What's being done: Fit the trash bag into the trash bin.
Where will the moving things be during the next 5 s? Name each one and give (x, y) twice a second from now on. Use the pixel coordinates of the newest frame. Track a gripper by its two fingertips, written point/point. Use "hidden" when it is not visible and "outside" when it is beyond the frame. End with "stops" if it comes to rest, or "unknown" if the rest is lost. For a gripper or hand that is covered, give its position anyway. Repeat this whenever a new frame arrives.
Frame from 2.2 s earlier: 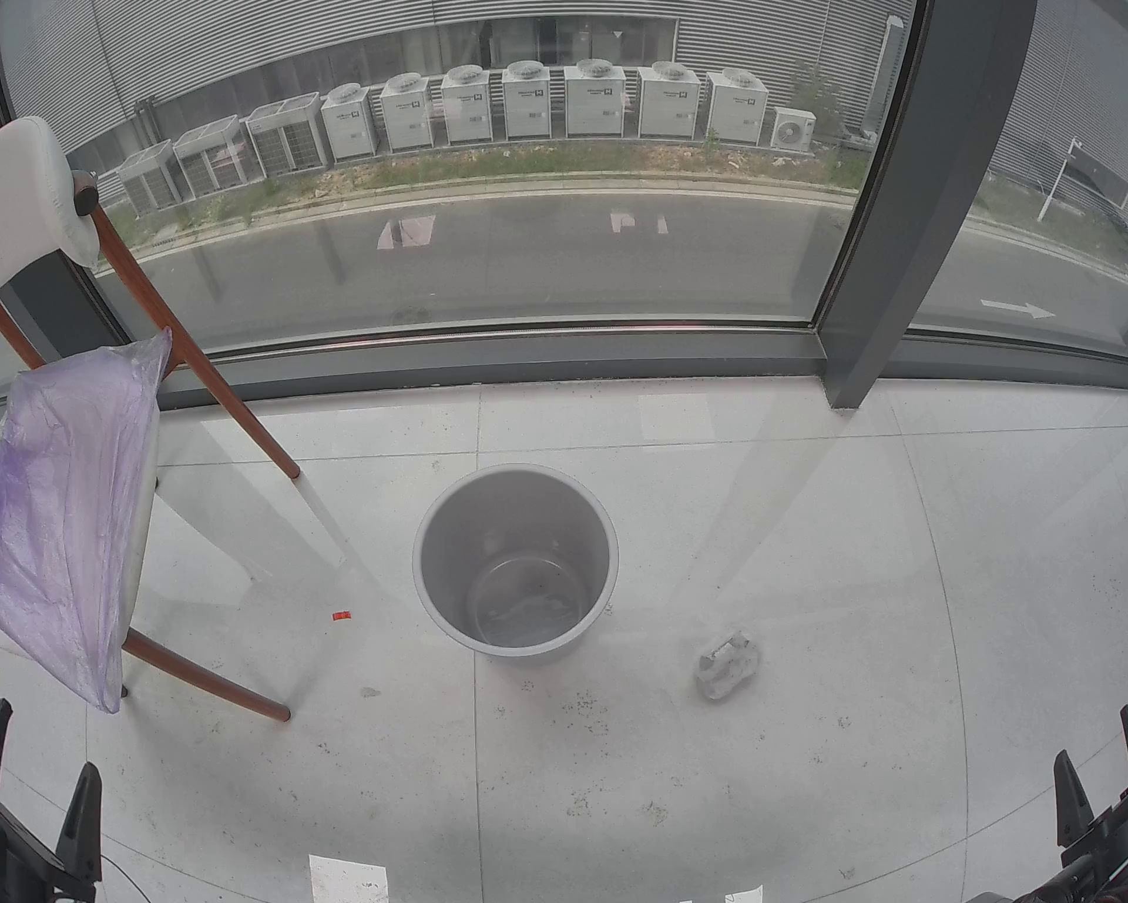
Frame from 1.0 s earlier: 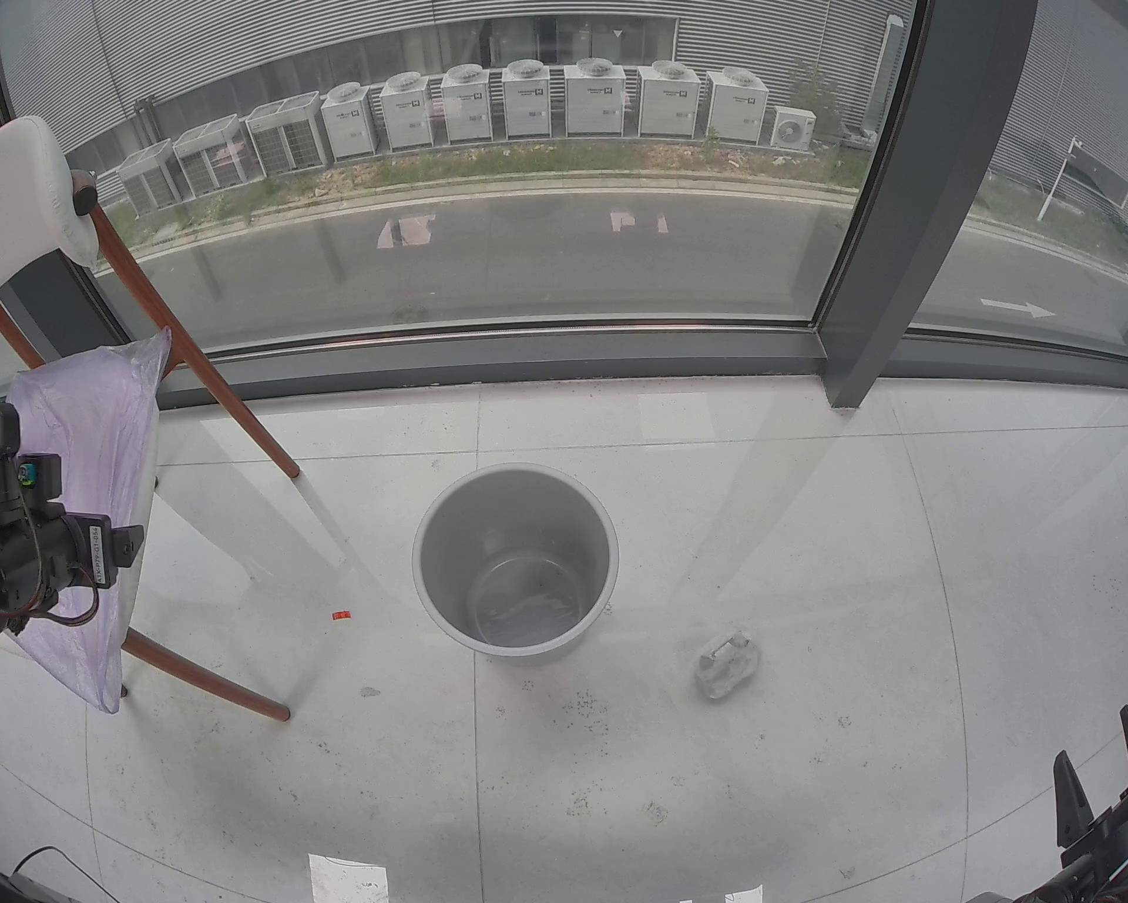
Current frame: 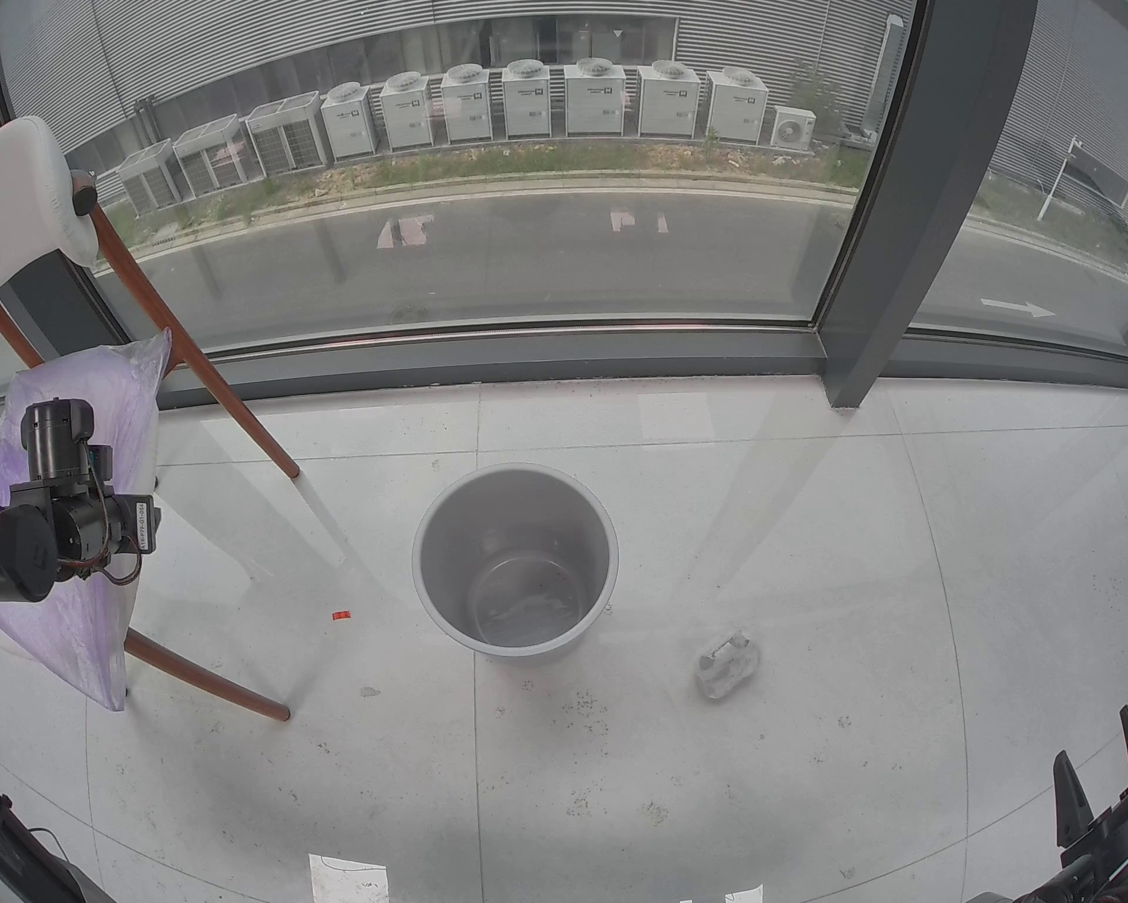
purple trash bag: (74, 508) (83, 515) (137, 527) (262, 526) (417, 498) (547, 477) (521, 509) (445, 528) (410, 527) (416, 550) (427, 565)
robot's left gripper: (106, 518)/(156, 519) (126, 533)/(135, 534) (171, 467)/(175, 468) (311, 382)/(315, 382) (476, 314)/(481, 314) (530, 377)/(535, 378) (403, 449)/(407, 450) (327, 424)/(330, 426) (342, 411)/(346, 413) (440, 482)/(444, 484) (457, 509)/(461, 511)
robot's right gripper: (1062, 753)/(1122, 714) (1062, 753)/(1122, 713) (1062, 753)/(1122, 714) (1062, 754)/(1122, 714) (1050, 767)/(1115, 713) outside (1097, 386)/(1103, 393) (1034, 333)/(1052, 353) (943, 230)/(971, 279) (749, 387)/(815, 460) (593, 496)/(680, 566)

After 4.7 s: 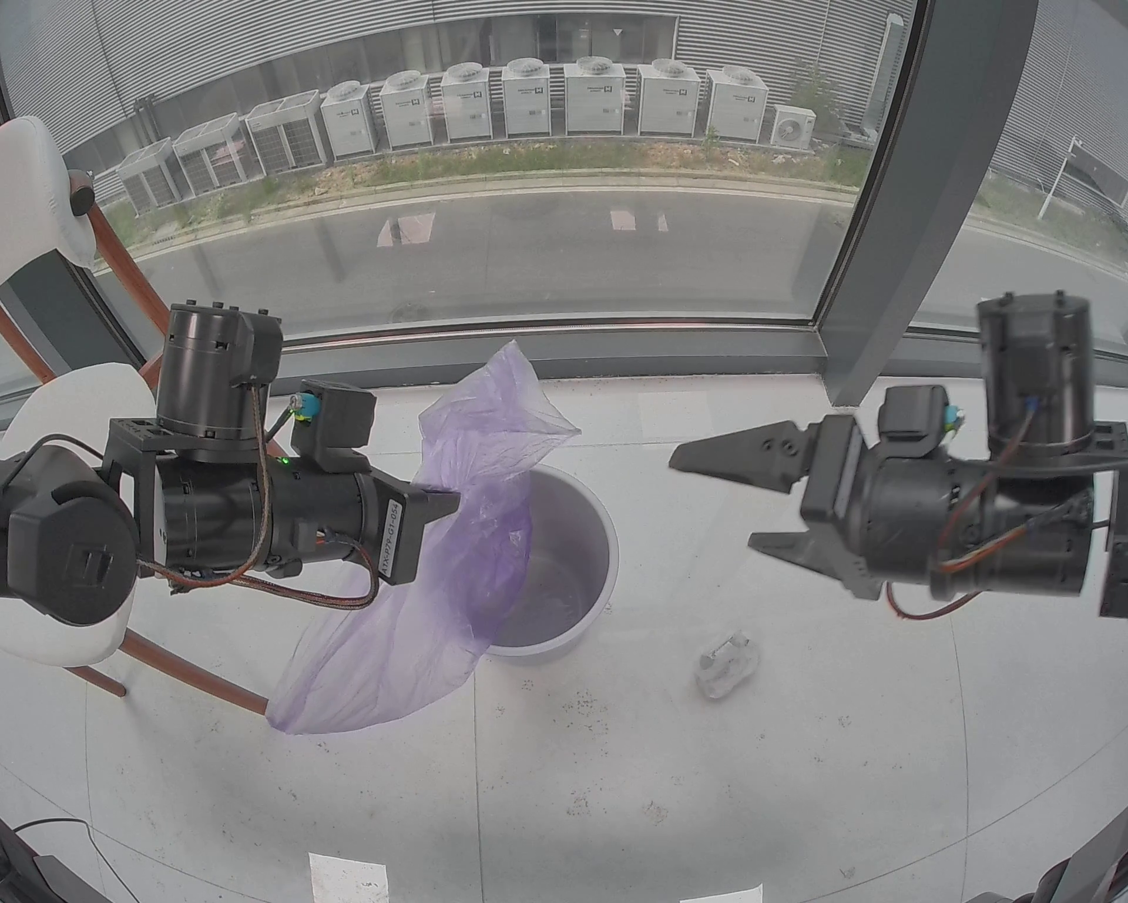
purple trash bag: (425, 564) (428, 566) (426, 564) (435, 568) (440, 569) (447, 572) (444, 567) (431, 566) (418, 558) (426, 558) (428, 565)
robot's left gripper: (452, 501)/(457, 503) (457, 509)/(462, 511) (453, 508)/(457, 510) (469, 514)/(473, 516) (472, 527)/(477, 530) (478, 507)/(482, 509) (471, 526)/(477, 529) (410, 476)/(513, 500) (370, 451)/(470, 465) (413, 474)/(418, 474) (404, 465)/(408, 466)
robot's right gripper: (674, 465)/(752, 543) (563, 466)/(647, 540) (518, 491)/(603, 556) (491, 451)/(571, 518) (475, 441)/(553, 507) (496, 465)/(523, 487) (521, 460)/(525, 463) (519, 453)/(522, 455) (515, 466)/(519, 469) (533, 477)/(537, 480) (548, 507)/(552, 509)

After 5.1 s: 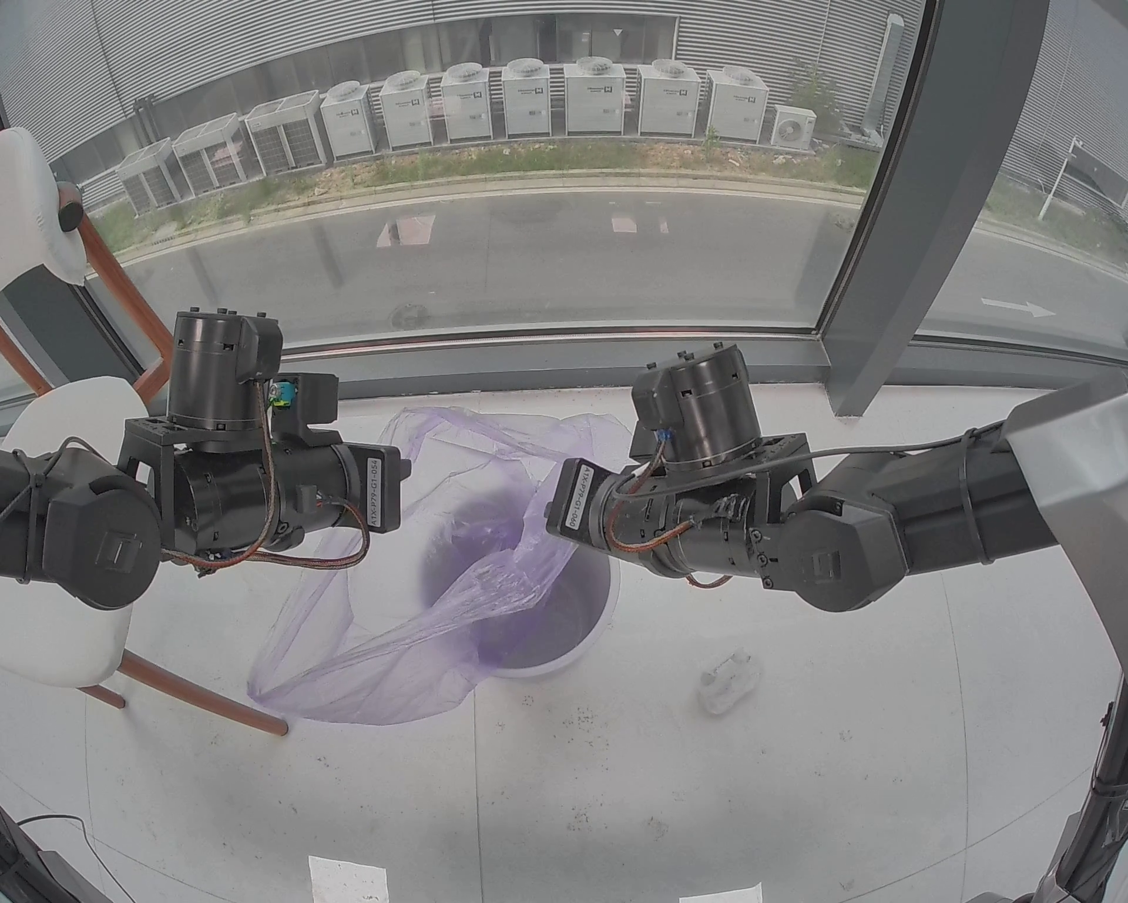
purple trash bag: (428, 566) (448, 591) (479, 634) (494, 645) (513, 598) (524, 556) (530, 593) (544, 595) (530, 603) (526, 596) (522, 588)
robot's left gripper: (403, 470)/(408, 471) (395, 488)/(400, 488) (372, 568)/(376, 569) (349, 620)/(353, 620) (376, 492)/(380, 491) (384, 454)/(387, 453) (397, 503)/(400, 502) (429, 512)/(433, 511) (408, 565)/(412, 564) (395, 575)/(398, 574) (384, 524)/(388, 524)
robot's right gripper: (550, 514)/(554, 516) (579, 571)/(583, 572) (630, 678)/(633, 678) (662, 725)/(666, 724) (684, 606)/(687, 605) (693, 571)/(696, 570) (686, 584)/(690, 583) (695, 590)/(698, 589) (683, 609)/(687, 608) (675, 596)/(679, 595) (677, 556)/(680, 556)

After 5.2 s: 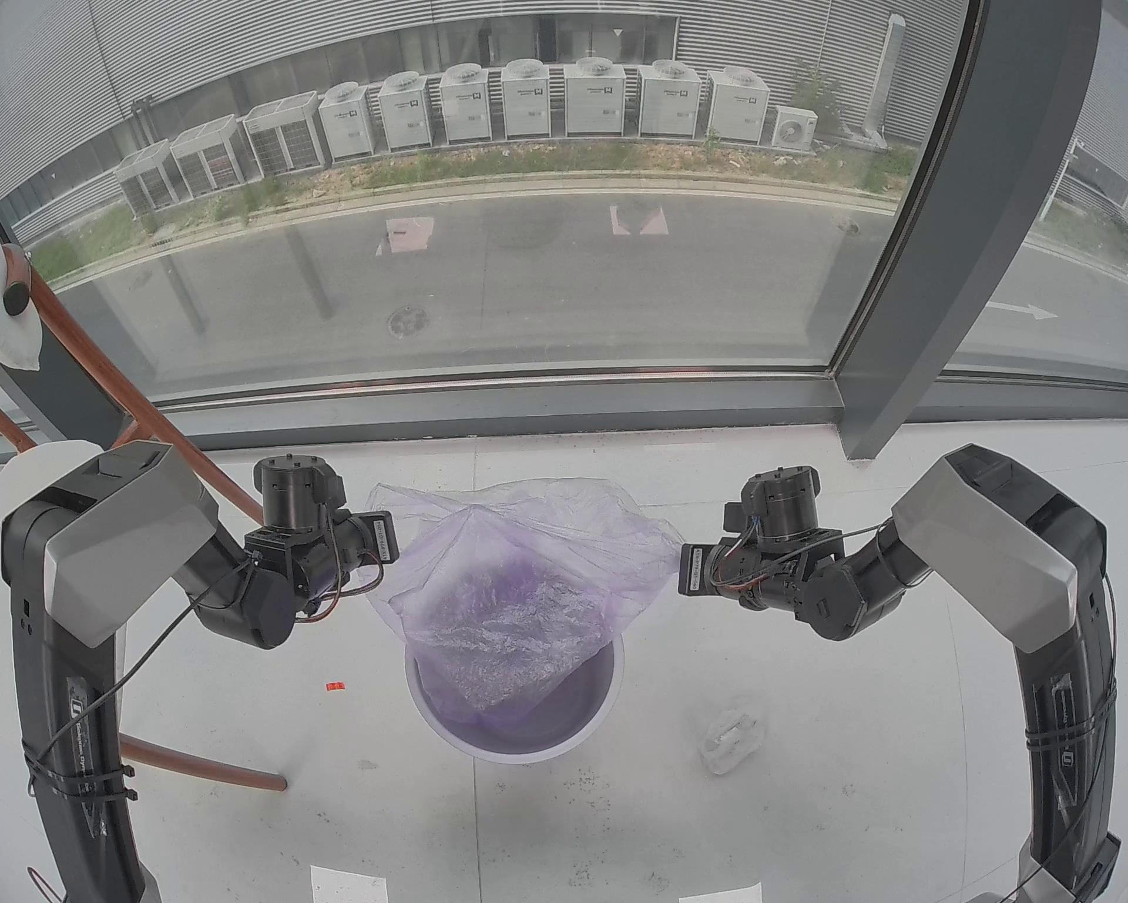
purple trash bag: (520, 586) (516, 623) (513, 645) (515, 644) (517, 643) (517, 642) (514, 640) (509, 638) stops
robot's left gripper: (373, 522)/(377, 521) (371, 584)/(374, 584) (371, 618)/(375, 618) (372, 630)/(375, 632) (374, 661)/(378, 663) (375, 653)/(379, 654) (377, 643)/(380, 644) (377, 635)/(380, 636) stops
robot's right gripper: (675, 561)/(678, 561) (660, 619)/(663, 619) (664, 668)/(667, 668) (660, 659)/(663, 658) (667, 652)/(679, 646) (675, 585)/(728, 595) (579, 583)/(645, 626) (492, 575)/(557, 636) (484, 578)/(543, 640) (493, 559)/(544, 624) (514, 560)/(555, 615)

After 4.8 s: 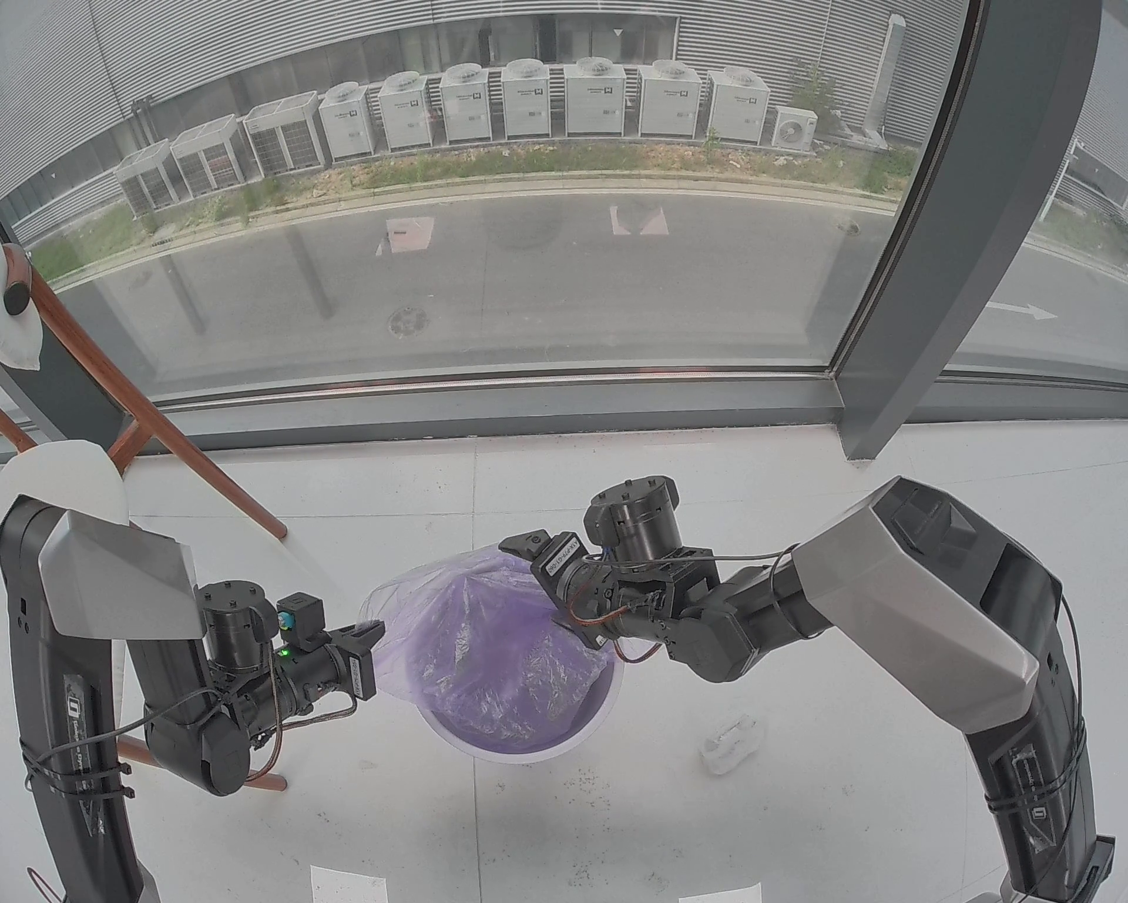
purple trash bag: (504, 640) (504, 638) (516, 640) (517, 651) (518, 663) (518, 674) stops
robot's left gripper: (378, 628)/(381, 629) (375, 622)/(378, 623) (364, 619)/(367, 620) (363, 627)/(366, 628) (360, 643)/(363, 644) (328, 655)/(395, 676) (321, 631)/(389, 656) (390, 660)/(456, 674) (453, 731)/(522, 744) (403, 784)/(476, 800) (382, 703)/(452, 698)
robot's right gripper: (504, 547)/(552, 614) (535, 598)/(537, 601) (543, 680)/(546, 682) (564, 816)/(569, 815) (539, 854)/(637, 829) (607, 716)/(702, 728) (649, 661)/(736, 686) (639, 669)/(725, 692) (629, 712)/(715, 728) (654, 708)/(738, 727) (769, 683)/(840, 710)

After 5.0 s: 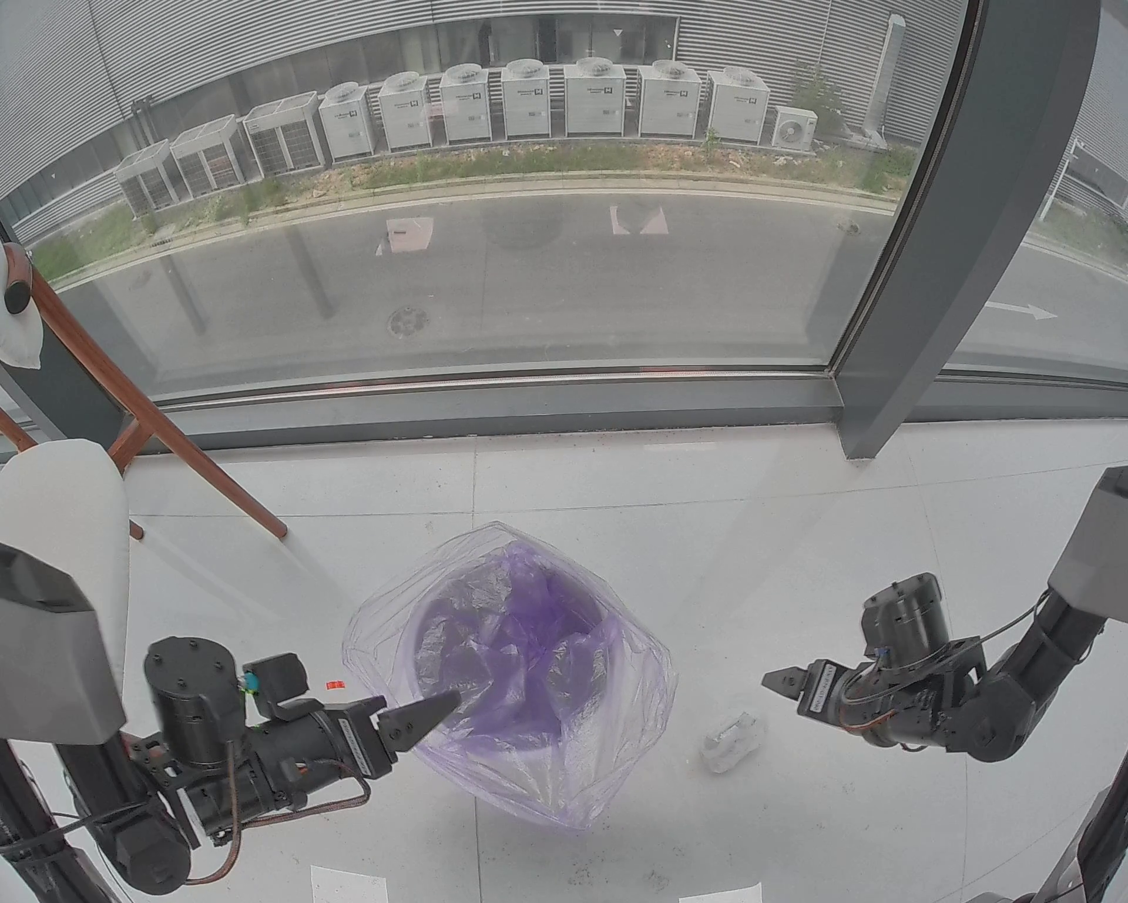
purple trash bag: (513, 672) (513, 603) (513, 538) (513, 555) (513, 571) (513, 580) (512, 554) (512, 532) stops
robot's left gripper: (382, 703)/(452, 698) (320, 703)/(388, 690) (259, 661)/(322, 650) (240, 647)/(302, 637) (229, 622)/(291, 622) (223, 620)/(284, 617) (217, 622)/(277, 611) (186, 608)/(245, 587) stops
robot's right gripper: (769, 683)/(840, 710) (797, 631)/(863, 640) (760, 618)/(824, 620) (724, 594)/(786, 612) (702, 599)/(766, 619) (691, 628)/(755, 648) (692, 643)/(755, 662) (709, 715)/(767, 737) (718, 758)/(796, 773) (724, 722)/(806, 734) (664, 553)/(725, 595)

